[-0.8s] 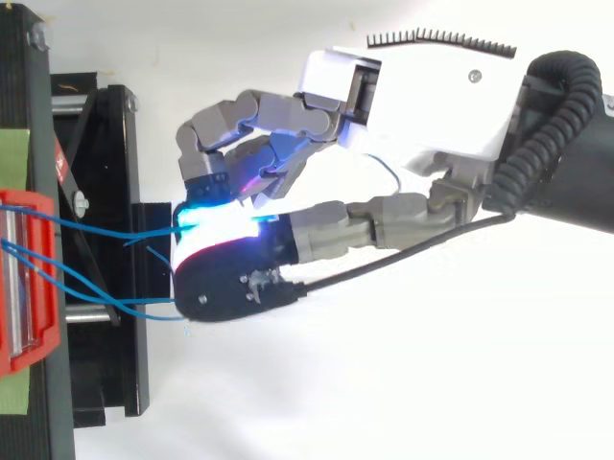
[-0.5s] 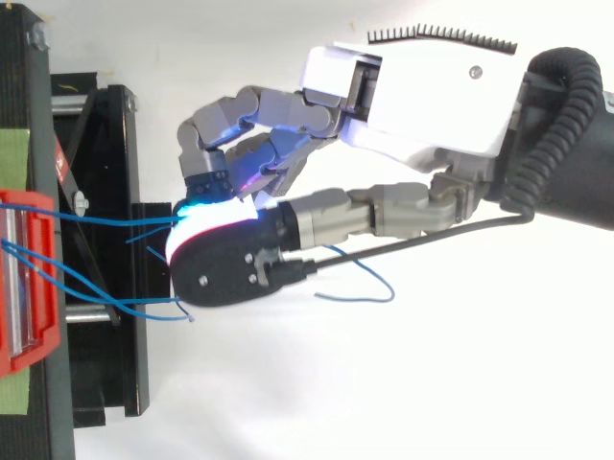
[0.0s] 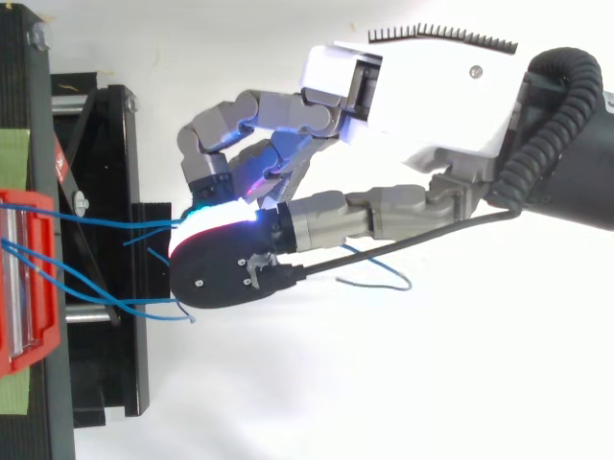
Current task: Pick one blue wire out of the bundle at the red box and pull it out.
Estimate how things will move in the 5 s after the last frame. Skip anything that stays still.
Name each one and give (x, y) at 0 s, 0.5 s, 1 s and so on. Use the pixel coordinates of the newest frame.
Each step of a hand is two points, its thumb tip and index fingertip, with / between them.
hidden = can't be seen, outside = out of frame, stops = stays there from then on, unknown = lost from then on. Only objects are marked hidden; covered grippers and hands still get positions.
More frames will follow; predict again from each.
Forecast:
blue wire: (230, 222) (228, 218) (219, 183) (209, 148) (206, 126) (207, 139) (212, 170) (216, 175) (221, 174) (228, 176) (224, 190)
robot hand with glowing fingertips: (176, 247)/(207, 263) (180, 242)/(210, 257) (180, 211)/(206, 210) (180, 180)/(202, 162) (179, 162)/(200, 134) (182, 174)/(202, 147) (191, 204)/(208, 179) (193, 206)/(210, 186) (184, 191)/(205, 186) (181, 185)/(205, 189) (179, 200)/(203, 204)

